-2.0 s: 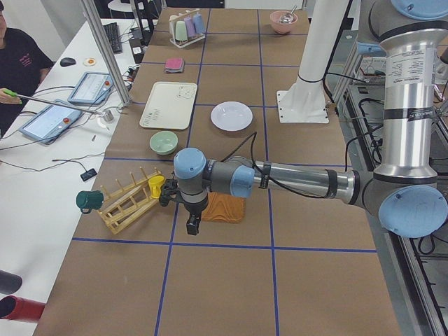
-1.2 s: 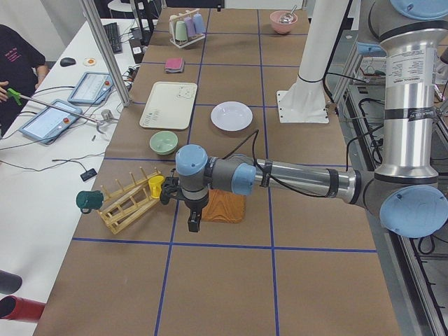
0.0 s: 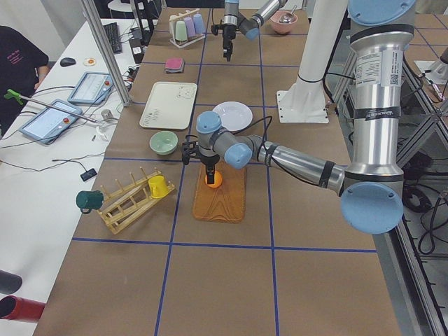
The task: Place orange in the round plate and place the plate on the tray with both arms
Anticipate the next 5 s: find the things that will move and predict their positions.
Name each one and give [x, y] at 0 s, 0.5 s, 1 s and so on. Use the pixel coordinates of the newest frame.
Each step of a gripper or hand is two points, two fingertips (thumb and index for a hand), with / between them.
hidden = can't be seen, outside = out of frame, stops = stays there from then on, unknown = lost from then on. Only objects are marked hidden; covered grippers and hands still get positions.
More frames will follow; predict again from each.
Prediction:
orange: [214, 179] [214, 179] [214, 179] [214, 179] [214, 168] [214, 147] [215, 130] [220, 125] [226, 120] stops
left gripper: [211, 184]/[211, 178] [209, 185]/[211, 178] [209, 186]/[211, 178] [212, 187]/[213, 177] [213, 176]/[213, 166] [215, 155]/[213, 146] [217, 137]/[213, 128] [223, 130]/[218, 123] [229, 124]/[223, 118] [229, 121]/[224, 115] [225, 119]/[222, 113]
right gripper: [229, 61]/[226, 57] [232, 65]/[229, 61] [235, 69]/[232, 65] [237, 72]/[234, 68] [237, 76]/[235, 72] [236, 83]/[233, 79] [235, 88]/[232, 84] [235, 93]/[233, 89] [235, 98]/[233, 94] [236, 101]/[234, 97] [238, 103]/[236, 99]
person's hand, image left: outside outside [12, 72]/[15, 80] [22, 82]/[26, 90] [21, 81]/[25, 88] [11, 69]/[14, 75] [3, 60]/[5, 65] stops

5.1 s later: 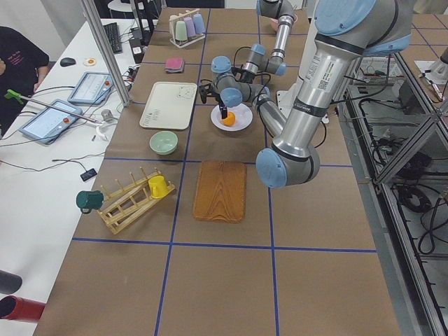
orange: [228, 119] [222, 116] [216, 114] [209, 111] [191, 108] [173, 106] [165, 104] stops
white round plate: [232, 116] [225, 114] [219, 111] [211, 108] [195, 106] [179, 104] [171, 103] stops
left gripper: [225, 118]/[222, 113] [217, 121]/[215, 116] [209, 125]/[208, 119] [201, 129]/[201, 124] [194, 143]/[195, 138] [187, 156]/[190, 151] [184, 164]/[187, 159] [183, 164]/[186, 159] [181, 181]/[185, 175] [183, 199]/[186, 193] [186, 216]/[189, 210]
right gripper: [238, 103]/[237, 99] [234, 100]/[232, 97] [230, 98]/[228, 95] [224, 96]/[223, 92] [209, 94]/[208, 91] [194, 92]/[192, 89] [189, 91]/[188, 87] [195, 89]/[194, 85] [205, 63]/[205, 58] [212, 43]/[213, 39] [218, 33]/[218, 29]

